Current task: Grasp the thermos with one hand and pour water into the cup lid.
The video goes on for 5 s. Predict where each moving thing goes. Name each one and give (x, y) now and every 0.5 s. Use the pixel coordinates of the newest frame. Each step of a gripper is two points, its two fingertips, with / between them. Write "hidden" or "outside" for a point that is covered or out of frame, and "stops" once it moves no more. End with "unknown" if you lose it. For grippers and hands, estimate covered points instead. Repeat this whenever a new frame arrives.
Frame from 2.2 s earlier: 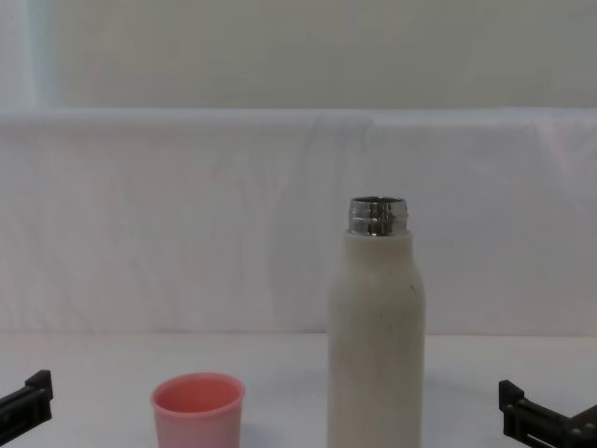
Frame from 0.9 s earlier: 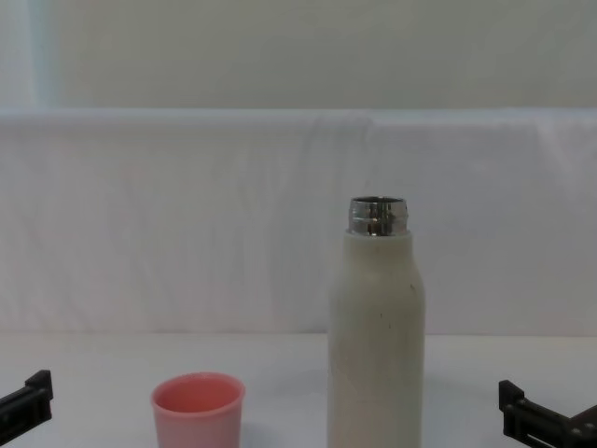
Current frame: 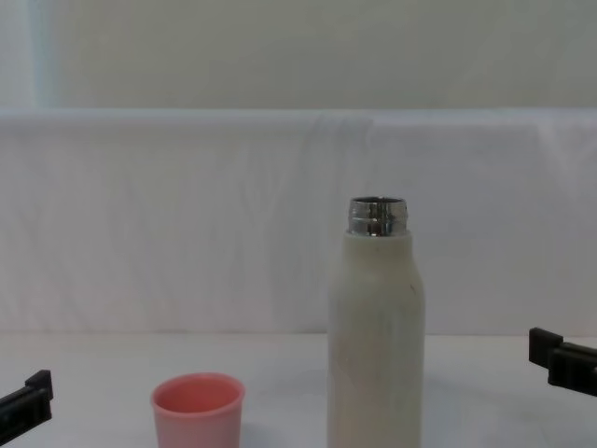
robot's right gripper: (530, 331)/outside (477, 359)/(551, 333) (420, 375)/(494, 346) (382, 368)/(455, 341) (369, 358)/(441, 335) (353, 350)/(427, 329) (340, 343)/(414, 323) (334, 334)/(408, 316) (329, 334)/(403, 314) (323, 332)/(396, 313) (320, 330)/(393, 311)

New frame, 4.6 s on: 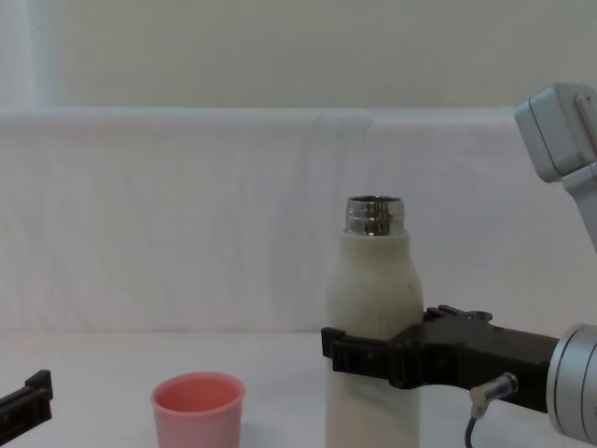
white thermos: (374, 360) (373, 360) (372, 360) (377, 359) (393, 337) (396, 312) (378, 305) (355, 316) (348, 322) (341, 328) (334, 332)
robot's right gripper: (323, 332)/(396, 313) (319, 330)/(391, 311) (318, 328)/(388, 311) (319, 329)/(389, 311) (339, 304)/(410, 284) (341, 281)/(408, 236) (318, 301)/(372, 235) (304, 325)/(347, 249) (293, 341)/(327, 260) (296, 356)/(323, 273) (297, 362)/(319, 278)

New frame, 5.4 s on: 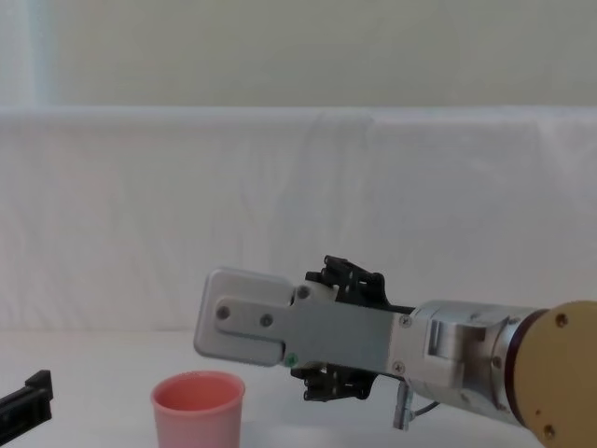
robot's right gripper: (292, 364)/(309, 279) (295, 369)/(307, 284) (299, 373)/(309, 288) (296, 373)/(304, 289) (296, 373)/(302, 288) (299, 368)/(301, 285) (298, 367)/(299, 283) (298, 367)/(297, 284) (294, 365)/(293, 282) stops

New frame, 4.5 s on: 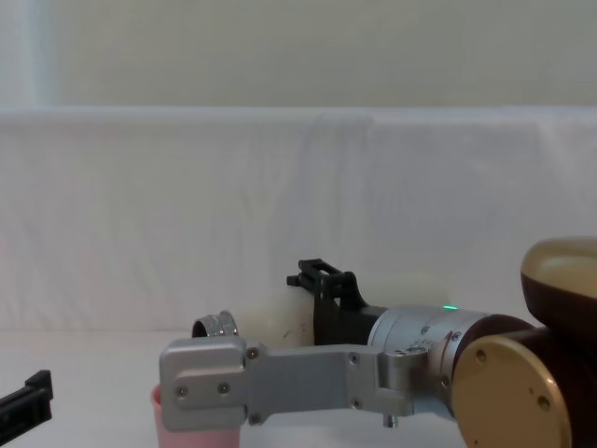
white thermos: (322, 328) (321, 328) (321, 328) (323, 328) (325, 328) (328, 322) (331, 315) (361, 297) (398, 295) (392, 298) (379, 301)
robot's right gripper: (293, 364)/(291, 281) (292, 363)/(289, 280) (293, 365)/(290, 282) (295, 366)/(292, 283) (296, 365)/(293, 282) (296, 365)/(293, 281) (297, 352)/(299, 268) (314, 323)/(334, 237) (340, 293)/(396, 218) (336, 272)/(409, 232) (325, 273)/(399, 251)

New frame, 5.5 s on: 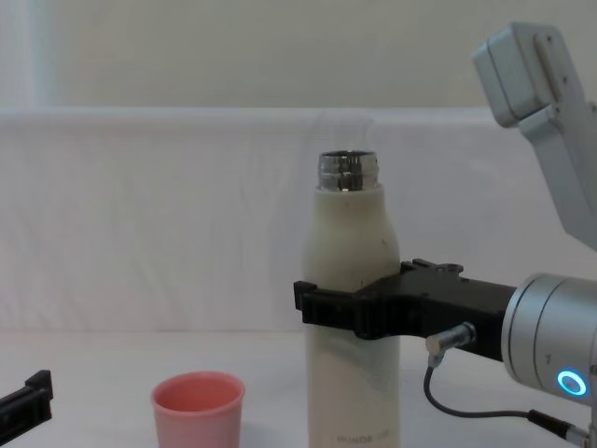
white thermos: (352, 315) (349, 329) (351, 341) (354, 350) (356, 354) stops
robot's right gripper: (298, 284)/(372, 266) (295, 297)/(369, 281) (299, 306)/(372, 291) (301, 314)/(375, 300) (304, 316)/(377, 303) (305, 319)/(377, 307) (304, 320)/(378, 308) (303, 321)/(379, 308) (308, 320)/(385, 307) (324, 318)/(402, 303) (360, 325)/(441, 305)

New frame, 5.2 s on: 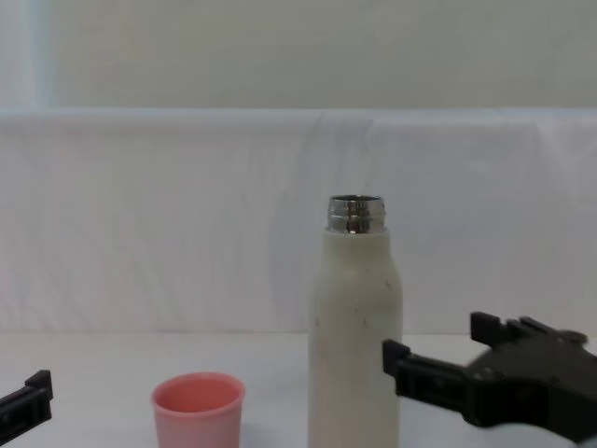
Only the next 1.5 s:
robot's right gripper: (385, 344)/(469, 321) (419, 409)/(507, 379) (422, 421)/(511, 390) (421, 419)/(510, 388)

